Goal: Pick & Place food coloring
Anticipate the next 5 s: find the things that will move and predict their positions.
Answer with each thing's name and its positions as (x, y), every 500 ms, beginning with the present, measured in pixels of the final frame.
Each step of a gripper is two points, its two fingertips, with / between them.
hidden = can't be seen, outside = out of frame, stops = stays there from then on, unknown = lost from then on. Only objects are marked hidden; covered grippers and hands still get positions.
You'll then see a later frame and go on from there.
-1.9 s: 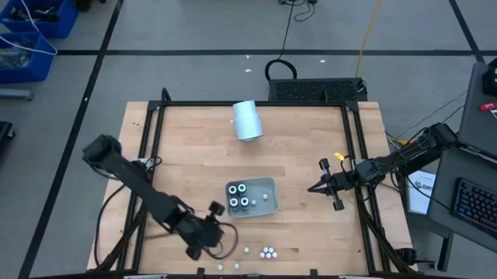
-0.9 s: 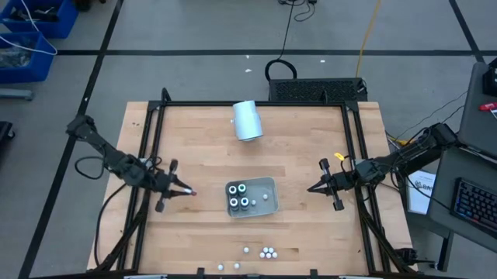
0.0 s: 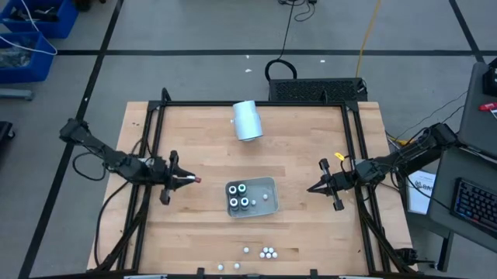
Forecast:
red food coloring bottle with white cap: (193, 178) (231, 193) (264, 192) (273, 193) (273, 195) (271, 201) (274, 199) hidden hidden hidden hidden
robot's left gripper: (197, 176)/(196, 180) (235, 190)/(235, 194) (269, 197)/(269, 200) (267, 194)/(267, 198) (265, 196)/(265, 200) (266, 200)/(266, 203) (270, 194)/(270, 198) (268, 196)/(269, 200) (267, 196)/(267, 199) (268, 201)/(268, 204) (267, 202)/(267, 205)

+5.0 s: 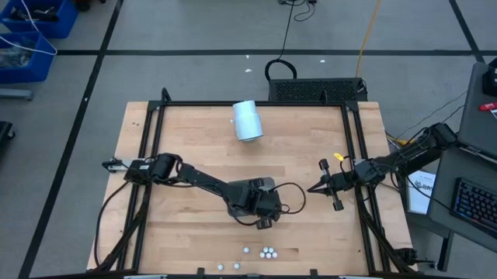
robot's left gripper: (267, 202)/(267, 205) (266, 200)/(267, 209) (249, 189)/(249, 200) (202, 188)/(202, 189) (188, 195)/(188, 195) (188, 192)/(188, 193) (190, 192)/(190, 193) (197, 189)/(196, 189) (200, 190)/(200, 192) stops
robot's right gripper: (307, 191)/(307, 191) (307, 191)/(307, 191) (307, 191)/(307, 191) (307, 191)/(307, 191) (307, 190)/(307, 190) (307, 190)/(307, 190) (306, 183)/(306, 183) (293, 202)/(293, 202) (254, 238)/(254, 238) (239, 256)/(239, 254) (241, 259)/(239, 250)

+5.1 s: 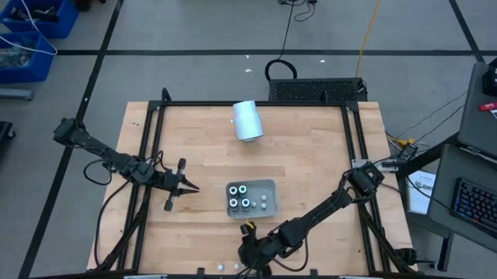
food coloring bottle with white cap: hidden hidden hidden hidden hidden (284, 208) (292, 194) (286, 185) (270, 187) (256, 192) (254, 191)
robot's right gripper: (242, 259)/(240, 249) (245, 255)/(242, 246) (245, 253)/(243, 246) (244, 250)/(244, 247) (255, 238)/(255, 236) (288, 198)/(288, 195) (291, 194)/(291, 191) (288, 186)/(288, 183) (267, 191)/(267, 188) (253, 191)/(253, 189) (253, 191)/(253, 189)

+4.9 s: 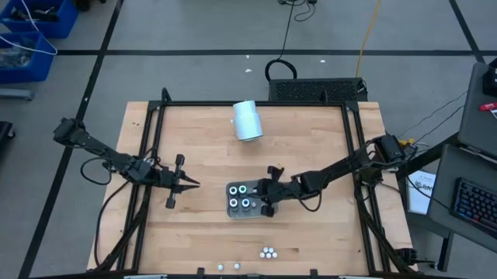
robot's left gripper: (201, 184)/(201, 186) (201, 184)/(201, 186) (201, 184)/(201, 186) (201, 184)/(201, 186) (201, 184)/(201, 186) (201, 184)/(201, 186) (201, 184)/(201, 187) (201, 184)/(201, 187) (201, 184)/(201, 187) (210, 186)/(210, 188) (223, 232)/(222, 234)
robot's right gripper: (253, 191)/(253, 189) (253, 191)/(254, 188) (253, 191)/(254, 189) (252, 192)/(252, 189) (251, 195)/(252, 189) (250, 192)/(251, 186) (265, 191)/(264, 186) (305, 181)/(305, 180) (307, 180)/(307, 180) (306, 181)/(306, 181) (305, 173)/(305, 173)

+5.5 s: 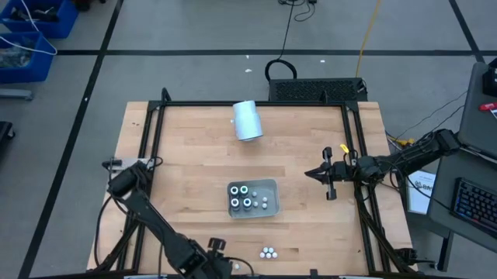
food coloring bottle with white cap: hidden hidden hidden hidden hidden hidden hidden (199, 206) (214, 201) (229, 196) hidden
robot's left gripper: (224, 268)/outside (224, 260)/(220, 277) (225, 263)/(221, 277) (226, 264)/(222, 276) (225, 266)/(223, 273) (222, 263)/(220, 267) (216, 241)/(215, 244) (197, 202)/(196, 205) (197, 191)/(197, 194) (224, 190)/(224, 193) (267, 198)/(267, 201)

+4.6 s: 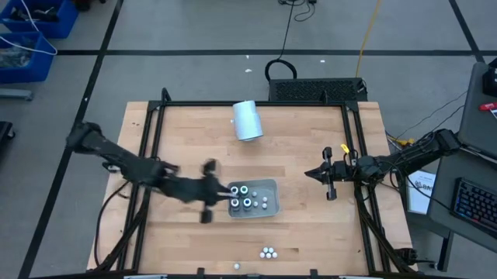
food coloring bottle with white cap: (232, 195) hidden hidden hidden hidden hidden (268, 195) stops
robot's left gripper: (234, 192)/(234, 195) (268, 197)/(268, 200) (269, 189)/(269, 192) (274, 188)/(274, 192) (271, 190)/(271, 193) (272, 189)/(272, 196) (256, 183)/(255, 190) (203, 162)/(203, 162) (199, 174)/(199, 174) stops

